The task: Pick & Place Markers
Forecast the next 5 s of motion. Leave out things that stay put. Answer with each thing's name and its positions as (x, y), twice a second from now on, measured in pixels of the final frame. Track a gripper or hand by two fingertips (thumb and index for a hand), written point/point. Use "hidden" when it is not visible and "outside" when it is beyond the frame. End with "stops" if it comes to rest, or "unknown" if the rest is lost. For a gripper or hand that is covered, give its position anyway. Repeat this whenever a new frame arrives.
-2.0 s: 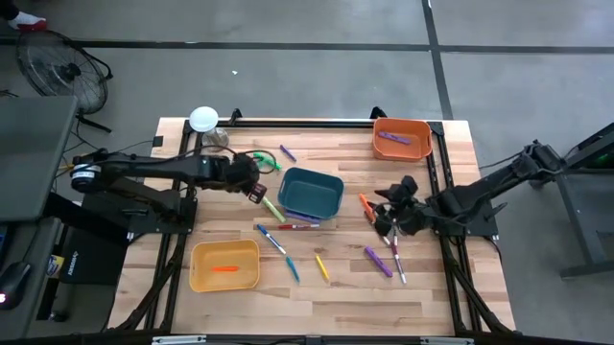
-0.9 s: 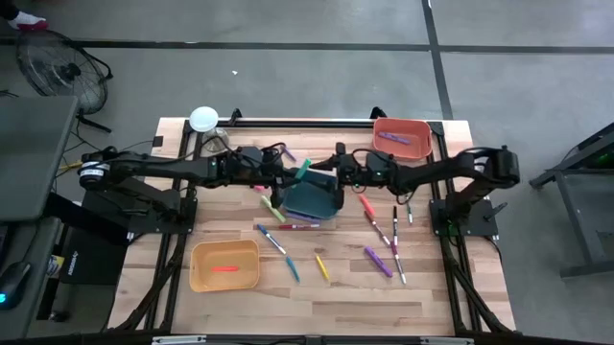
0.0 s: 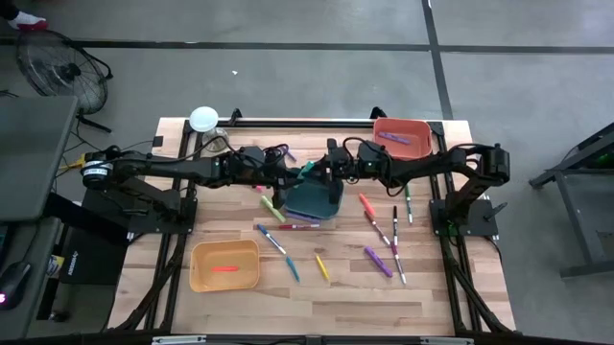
teal marker: (303, 172) (304, 167) hidden hidden (398, 142) (391, 149) stops
robot's left gripper: (302, 178)/(303, 181) (292, 165)/(295, 175) (253, 151)/(259, 160) (239, 153)/(245, 161) (237, 156)/(243, 164) (238, 153)/(244, 162) (252, 135)/(257, 145) (256, 135)/(258, 143) (265, 147)/(264, 156) (267, 151)/(265, 160) (270, 153)/(268, 162)
robot's right gripper: (302, 171)/(302, 168) (307, 157)/(307, 154) (358, 125)/(360, 122) (391, 127)/(392, 124) (392, 139)/(392, 137) (391, 144)/(396, 134) (380, 144)/(385, 133) (373, 150)/(377, 138) (369, 154)/(371, 142) (364, 160)/(367, 148) (364, 162)/(366, 149)

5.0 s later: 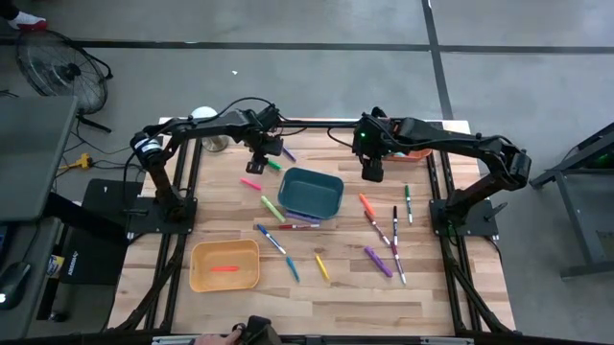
green marker: (267, 161) (268, 163) (265, 164) (262, 161) (266, 154) (290, 144) (313, 135) (315, 134) stops
hand on the left: (233, 342)/(241, 330) (234, 342)/(242, 331) (230, 343)/(237, 336) (224, 343)/(232, 341) outside outside outside outside outside outside outside
robot's left gripper: (270, 153)/(268, 162) (268, 159)/(266, 167) (266, 164)/(264, 168) (262, 166)/(262, 168) (266, 148)/(266, 150) (296, 131)/(296, 133) (316, 133)/(316, 135) (318, 131)/(318, 134) (318, 133)/(318, 135) (318, 132)/(318, 135) (316, 124)/(316, 134)
robot's right gripper: (364, 162)/(366, 149) (364, 162)/(366, 150) (364, 163)/(366, 150) (366, 164)/(368, 151) (356, 166)/(358, 155) (332, 153)/(336, 141) (326, 144)/(329, 130) (320, 141)/(324, 128) (311, 135)/(314, 125) (314, 129)/(315, 125) (316, 126)/(317, 123)

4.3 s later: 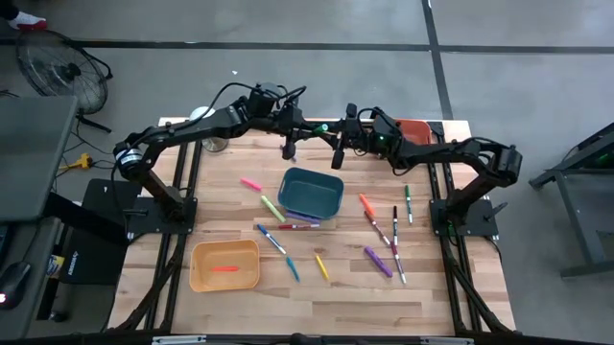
green marker: (316, 132) (317, 131) (327, 126) (342, 119) (366, 115) hidden (396, 138) (403, 141) (397, 144) stops
robot's left gripper: (318, 132)/(318, 134) (317, 127)/(317, 135) (308, 122)/(311, 132) (301, 139)/(302, 149) (295, 147)/(297, 157) (291, 155)/(292, 164) (289, 156)/(289, 165) (289, 157)/(289, 167) (289, 157)/(289, 167) (283, 155)/(284, 166) (270, 155)/(271, 165)
robot's right gripper: (314, 129)/(315, 125) (314, 128)/(316, 124) (320, 124)/(321, 121) (338, 116)/(340, 113) (358, 111)/(360, 108) (379, 113)/(381, 110) (390, 132)/(392, 129) (395, 141)/(395, 138) (395, 142)/(397, 131) (368, 127)/(375, 117) (324, 126)/(329, 115)

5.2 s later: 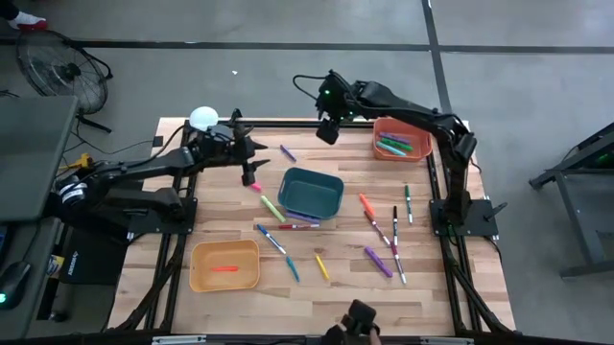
hand on the left: outside (238, 343)/(246, 335) (248, 339)/(252, 326) (259, 332)/(257, 320) (271, 332)/(269, 320) (272, 332)/(271, 321) (270, 329)/(271, 317) (259, 331)/(266, 315) (258, 333)/(265, 318) (258, 336)/(264, 321) (254, 339)/(261, 326)
robot's left gripper: (269, 149)/(271, 160) (282, 147)/(281, 154) (281, 138)/(280, 144) (279, 141)/(276, 150) (289, 146)/(284, 155) (288, 153)/(283, 160) (289, 149)/(286, 157) (285, 151)/(283, 155) stops
robot's right gripper: (325, 124)/(331, 113) (346, 120)/(353, 110) (371, 135)/(377, 126) (375, 139)/(382, 129) (365, 129)/(372, 119) (370, 121)/(375, 112) (371, 125)/(377, 115) stops

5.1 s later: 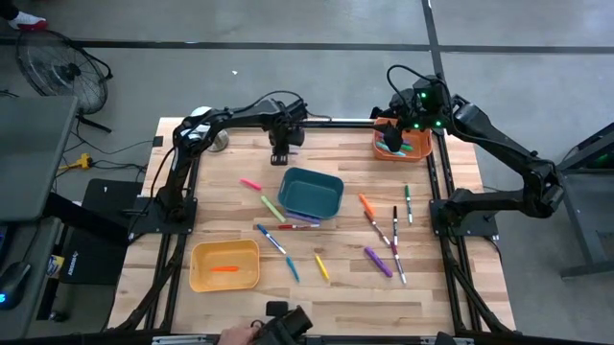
thin dark purple marker: (286, 153) (279, 145) (277, 151) (261, 180) hidden hidden hidden hidden hidden (228, 257) (228, 257)
robot's left gripper: (283, 152)/(283, 153) (276, 145)/(276, 145) (273, 152)/(273, 153) (257, 182)/(257, 183) (230, 218)/(230, 219) (221, 249)/(221, 250) (226, 257)/(226, 258) (224, 262)/(226, 269) (221, 260)/(224, 269) (236, 225)/(241, 235) (250, 195)/(252, 203)
robot's right gripper: (372, 126)/(377, 116) (372, 127)/(377, 116) (380, 116)/(387, 106) (382, 115)/(388, 105) (382, 114)/(389, 105) (382, 114)/(389, 106) (377, 122)/(383, 111) (375, 128)/(380, 117) (375, 130)/(379, 119) stops

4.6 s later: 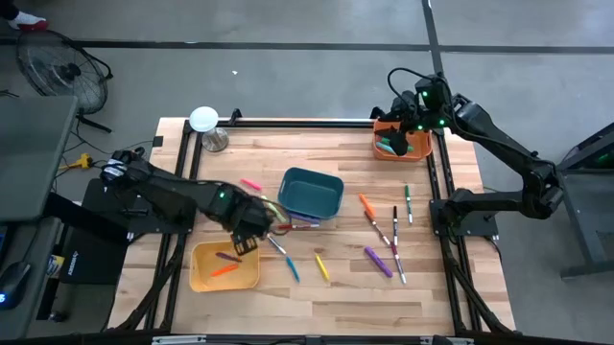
pink marker: (250, 184) (250, 184) (250, 184) (250, 184) (250, 184) (250, 184) (252, 181) (252, 179) (255, 181) (255, 174) (239, 179)
robot's left gripper: (239, 219)/(244, 229) (251, 188)/(253, 196) (247, 176)/(248, 185) (245, 171)/(244, 181) (248, 176)/(244, 185) (249, 182)/(245, 189) (248, 186)/(248, 187) (247, 187)/(247, 187) (250, 183)/(250, 184) (248, 176)/(248, 176) (232, 176)/(232, 176)

